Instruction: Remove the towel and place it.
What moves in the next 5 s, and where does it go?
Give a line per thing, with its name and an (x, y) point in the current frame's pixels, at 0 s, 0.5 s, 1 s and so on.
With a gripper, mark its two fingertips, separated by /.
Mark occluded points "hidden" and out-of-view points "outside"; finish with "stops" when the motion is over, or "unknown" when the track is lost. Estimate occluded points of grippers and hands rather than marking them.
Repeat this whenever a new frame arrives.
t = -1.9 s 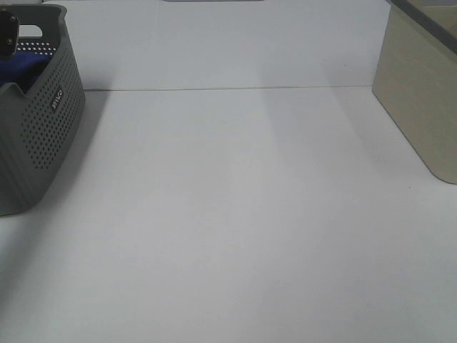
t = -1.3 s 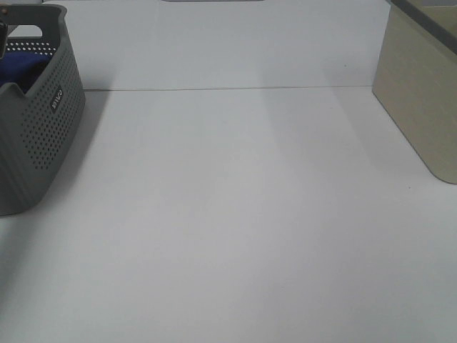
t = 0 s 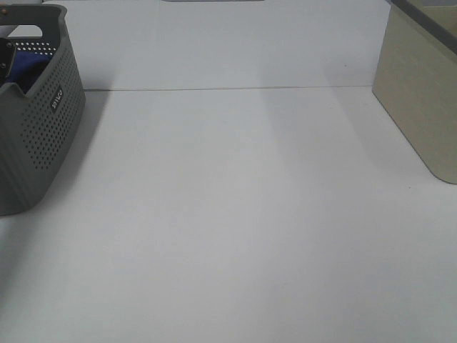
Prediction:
blue towel: (19, 73) (19, 73) (19, 73) (18, 75) (21, 48) (75, 38) (123, 49) (149, 56) (156, 63) (159, 71) (160, 78)
right gripper: outside outside outside outside outside (378, 130)/(414, 94) (320, 97)/(339, 66) (293, 64)/(304, 42) (257, 75)/(265, 60) (217, 97)/(222, 89) (194, 111)/(197, 106)

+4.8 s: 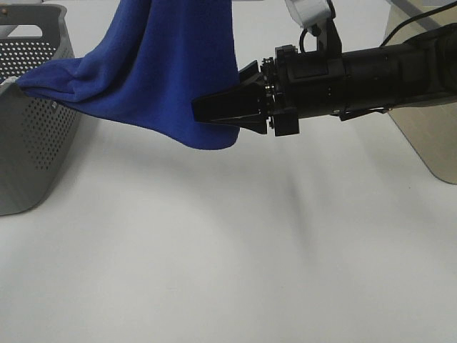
blue towel: (161, 75) (159, 80) (161, 80) (165, 79) (205, 49) (221, 68) (224, 80) (235, 76) (225, 54) (229, 45) (219, 49)
right gripper: (193, 111)/(196, 106) (196, 114)/(199, 109) (201, 129)/(204, 124) (215, 133)/(216, 128) (297, 62)/(297, 56) outside outside outside outside outside outside

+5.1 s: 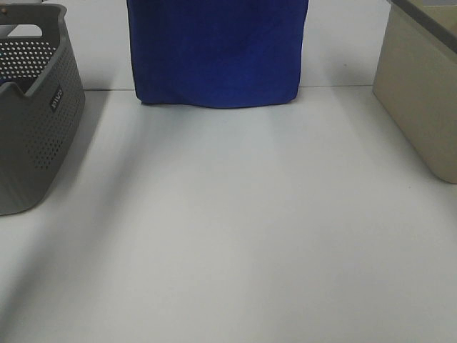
blue towel: (217, 50) (215, 53) (215, 57) (225, 61) (215, 61) (214, 70) (208, 84) (211, 129) (224, 212) (226, 244) (227, 247)
left gripper: outside outside outside outside outside outside outside (21, 140)/(29, 134) (43, 299)/(50, 295) outside outside
right gripper: outside outside outside outside outside outside outside (389, 127)/(383, 121) (416, 290)/(411, 285) outside outside

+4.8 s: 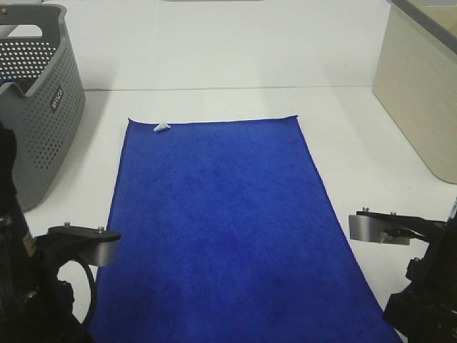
left gripper: outside outside outside outside outside outside outside (92, 218)/(134, 235) (107, 182)/(145, 195) (122, 146)/(156, 154) (131, 123)/(163, 127)
right gripper: outside outside outside outside outside outside outside (348, 184)/(391, 179) (329, 157)/(368, 154) (310, 129)/(345, 129) (296, 110)/(328, 112)

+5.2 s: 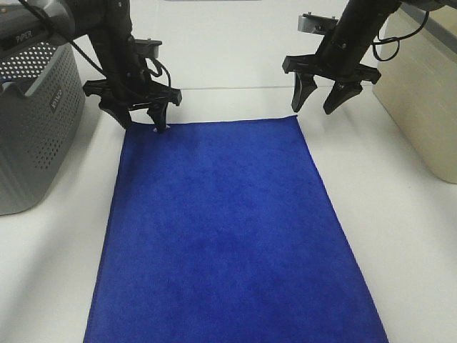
blue towel: (227, 247) (227, 247) (227, 247) (227, 247) (227, 247) (227, 247) (227, 247) (224, 238) (220, 229) (216, 220) (214, 216)
left gripper: (128, 129)/(161, 132) (111, 131)/(147, 133) (114, 141)/(149, 143) (114, 143)/(149, 144) (117, 143)/(152, 145) (142, 144)/(169, 148) (151, 146)/(156, 146) (157, 120)/(161, 120) (162, 95)/(166, 94) (163, 80)/(168, 78) (162, 77)/(166, 76)
right gripper: (296, 111)/(327, 114) (293, 113)/(325, 115) (290, 108)/(320, 110) (291, 129)/(319, 129) (288, 132)/(315, 131) (267, 134)/(289, 131) (278, 133)/(281, 131) (277, 107)/(281, 106) (277, 83)/(280, 82) (275, 70)/(279, 69) (275, 64)/(278, 62)

